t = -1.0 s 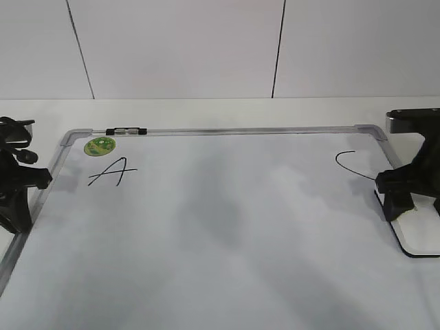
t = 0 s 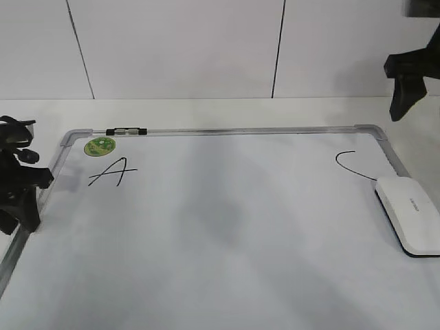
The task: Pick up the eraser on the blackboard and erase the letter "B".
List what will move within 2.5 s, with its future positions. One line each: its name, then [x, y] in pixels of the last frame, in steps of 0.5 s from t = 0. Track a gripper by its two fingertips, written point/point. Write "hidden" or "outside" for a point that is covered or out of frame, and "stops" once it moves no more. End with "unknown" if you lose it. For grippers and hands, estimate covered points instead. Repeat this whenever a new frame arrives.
robot's left gripper: [34, 219]/[52, 217] [12, 170]/[35, 170] outside outside stops
robot's right gripper: [396, 118]/outside [394, 98]/outside outside outside stops

